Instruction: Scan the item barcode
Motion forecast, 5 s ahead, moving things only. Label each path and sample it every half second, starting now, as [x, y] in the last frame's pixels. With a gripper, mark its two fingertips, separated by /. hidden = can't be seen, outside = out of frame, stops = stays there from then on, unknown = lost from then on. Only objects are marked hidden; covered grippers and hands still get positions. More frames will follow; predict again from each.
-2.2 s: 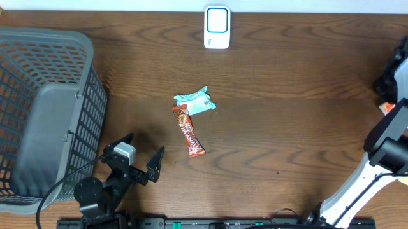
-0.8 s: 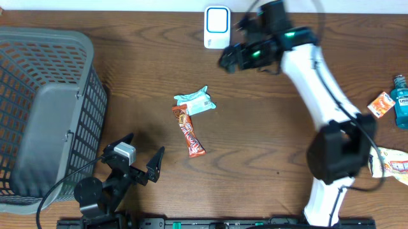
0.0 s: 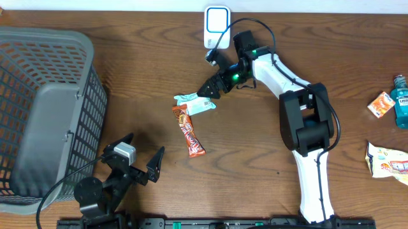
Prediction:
light teal wipes packet: [196, 102] [194, 103] [190, 107] [194, 104] [208, 92] [221, 81] [229, 77] [228, 96] [223, 113] [214, 81] [213, 61]
robot's right gripper: [198, 93]/[209, 82] [193, 103]/[200, 91] [191, 103]/[192, 102] [205, 97]/[205, 97] [226, 88]/[226, 88] [232, 78]/[232, 78] [240, 69]/[240, 69] [236, 103]/[236, 103] [231, 108]/[231, 108] [217, 80]/[217, 80] [210, 40]/[210, 40]

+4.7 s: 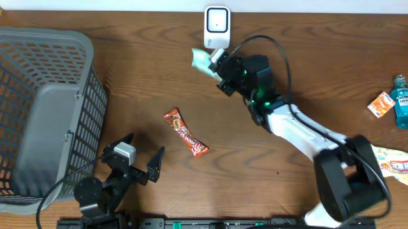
light teal wipes packet: [208, 64] [217, 59] [222, 57] [227, 56] [230, 56] [230, 57] [220, 80] [223, 98] [223, 100] stops
robot's right gripper: [213, 59]/[213, 59] [206, 28]/[206, 28] [205, 51]/[205, 51] [200, 63]/[215, 47] [205, 59]/[228, 47] [219, 65]/[219, 65] [219, 94]/[219, 94] [214, 91]/[228, 82] [213, 103]/[213, 103] [211, 99]/[211, 99] [218, 104]/[218, 104]

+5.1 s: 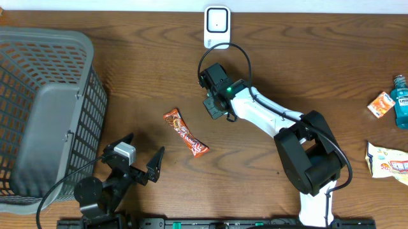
light teal wipes packet: [221, 100] [222, 104] [226, 104] [231, 104] [234, 104] [234, 104] [234, 104] [233, 102] [230, 97] [225, 115] [230, 127]
robot's right gripper: [218, 104]/[218, 104] [209, 86]/[217, 81] [209, 93]/[209, 93] [227, 121]/[227, 121] [262, 90]/[280, 87] [236, 96]/[261, 117] [235, 99]/[243, 124] [233, 108]/[236, 116] [240, 105]/[240, 105] [240, 115]/[240, 115] [247, 129]/[247, 129]

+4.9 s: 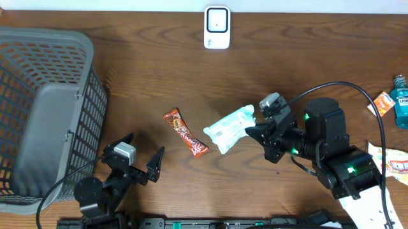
light teal wipes packet: [231, 128] [227, 123] [215, 83] [221, 47] [220, 15] [224, 15] [259, 15] [294, 14] [338, 36] [388, 72] [387, 78]
robot's right gripper: [247, 129]/[247, 129] [243, 123]/[243, 123] [232, 81]/[232, 81] [238, 45]/[238, 45] [231, 3]/[231, 3] [229, 9]/[229, 9] [229, 18]/[229, 18] [292, 7]/[292, 7] [367, 34]/[367, 34] [403, 74]/[403, 74] [392, 68]/outside

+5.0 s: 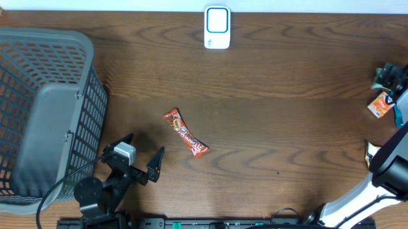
light teal wipes packet: [387, 78] [374, 76] stops
red-orange candy bar: [186, 133] [186, 133] [186, 133] [186, 133] [186, 133] [182, 133] [185, 130] [185, 127] [182, 145] stops
robot's right gripper: [392, 68]/outside [341, 18]/[359, 31] [205, 86]/[226, 75] [177, 129]/[194, 106] [173, 144]/[185, 126] [181, 140]/[185, 134] [183, 136]/[183, 136] [184, 121]/[184, 121] [187, 122]/[200, 124] [175, 142]/[192, 135] [174, 147]/[187, 143]

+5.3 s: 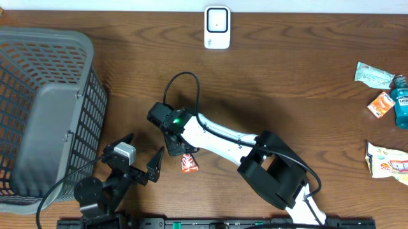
red-orange candy bar: [182, 146] [182, 139] [179, 131] [176, 123] [181, 124] [186, 126] [189, 130] [189, 130] [189, 128] [190, 121] [192, 113]
robot's right gripper: [183, 148]/[183, 148] [179, 141]/[179, 141] [177, 128]/[177, 128] [176, 125]/[176, 125] [180, 123]/[180, 123] [181, 124]/[181, 124] [190, 120]/[198, 122] [182, 117]/[205, 116] [188, 118]/[189, 118] [181, 117]/[181, 117] [184, 103]/[184, 103]

